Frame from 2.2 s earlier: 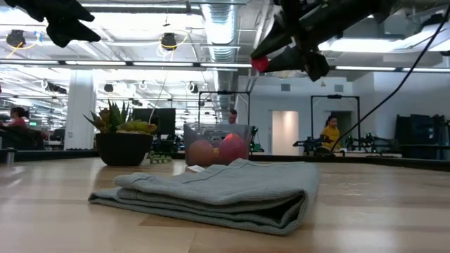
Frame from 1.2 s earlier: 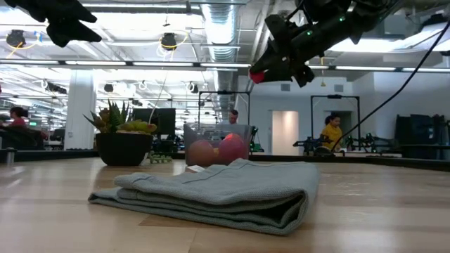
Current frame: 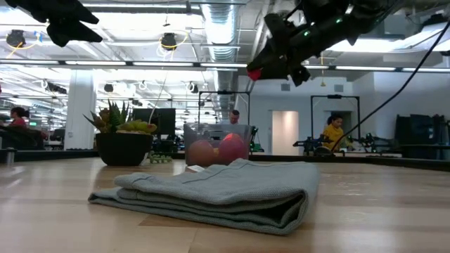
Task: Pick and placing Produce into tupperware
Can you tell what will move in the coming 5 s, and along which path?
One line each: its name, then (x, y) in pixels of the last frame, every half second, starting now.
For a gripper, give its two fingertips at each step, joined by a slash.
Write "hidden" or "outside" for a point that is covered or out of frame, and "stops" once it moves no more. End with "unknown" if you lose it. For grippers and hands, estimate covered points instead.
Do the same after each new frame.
red strawberry: (255, 72) (225, 97) (211, 123) (211, 135) (212, 135) (211, 136) (213, 138) (216, 141) stops
robot's left gripper: (103, 41)/(100, 24) (104, 40)/(100, 24) (104, 40)/(100, 24) (104, 40)/(100, 25) (104, 40)/(100, 25) (104, 40)/(100, 25) (104, 40)/(100, 24) (103, 40)/(99, 25) (103, 40)/(99, 25) (104, 39)/(100, 23) (105, 12)/outside
robot's right gripper: (249, 70)/(255, 78) (216, 90)/(222, 98) (203, 125)/(210, 132) (204, 130)/(211, 137) (206, 132)/(214, 139) (205, 130)/(213, 139) (202, 126)/(212, 136) (208, 116)/(217, 126) (212, 90)/(220, 101) (228, 47)/(231, 58) outside/(262, 12)

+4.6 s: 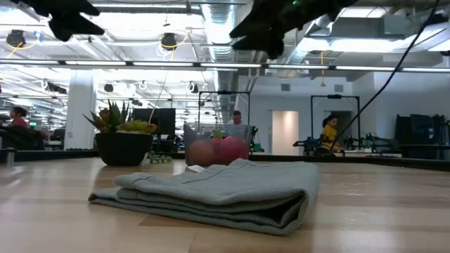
robot's left gripper: (105, 35)/(101, 18) (103, 11)/outside (100, 16)/outside (102, 13)/(105, 3) outside (107, 6)/outside (112, 19)/(110, 3) (114, 33)/(112, 16) (117, 65)/(116, 50) (116, 71)/(117, 55) (117, 68)/(116, 53)
robot's right gripper: (232, 37)/(234, 48) outside/(273, 7) outside outside outside outside outside outside/(366, 1) (372, 13)/(359, 30) (367, 24)/(354, 40) (361, 45)/(351, 58)

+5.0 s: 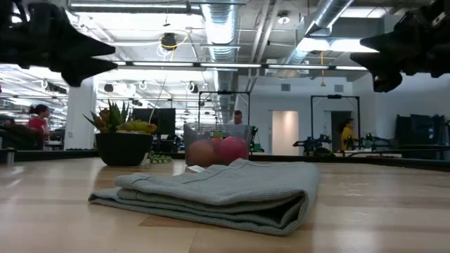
robot's left gripper: (117, 68)/(116, 53) (122, 48)/(115, 40) (125, 60)/(116, 51) (122, 64)/(109, 53) (122, 64)/(108, 52) (123, 67)/(111, 55) stops
robot's right gripper: (361, 45)/(351, 58) (356, 41)/(348, 52) (356, 39)/(349, 50) (360, 46)/(351, 57) (364, 56)/(353, 66) stops

